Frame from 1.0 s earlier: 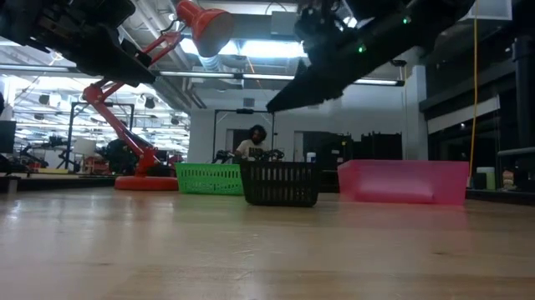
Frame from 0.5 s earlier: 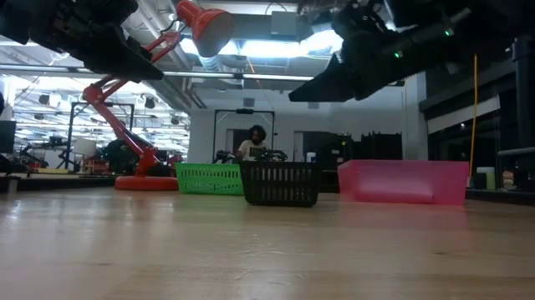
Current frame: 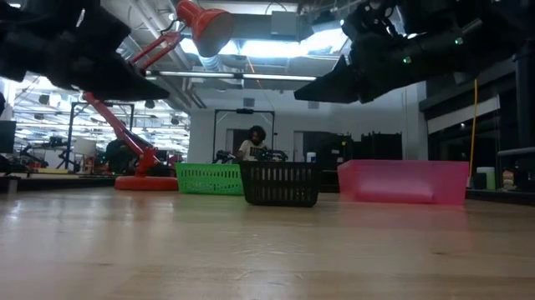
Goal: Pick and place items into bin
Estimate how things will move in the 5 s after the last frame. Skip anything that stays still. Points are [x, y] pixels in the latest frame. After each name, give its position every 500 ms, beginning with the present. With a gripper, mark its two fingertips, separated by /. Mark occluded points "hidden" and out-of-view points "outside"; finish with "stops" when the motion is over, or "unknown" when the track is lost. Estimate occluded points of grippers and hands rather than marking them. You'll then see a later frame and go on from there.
robot's left gripper: [168, 93]/[168, 93] [156, 78]/[156, 78] [151, 85]/[151, 85] stops
robot's right gripper: [295, 96]/[295, 96] [293, 97]/[293, 97] [300, 79]/[300, 79] [356, 68]/[356, 68] [389, 73]/[389, 73] [410, 71]/[410, 71] [427, 69]/[427, 69] [427, 69]/[427, 69] [455, 57]/[455, 57] [465, 48]/[465, 48] [465, 48]/[465, 48]

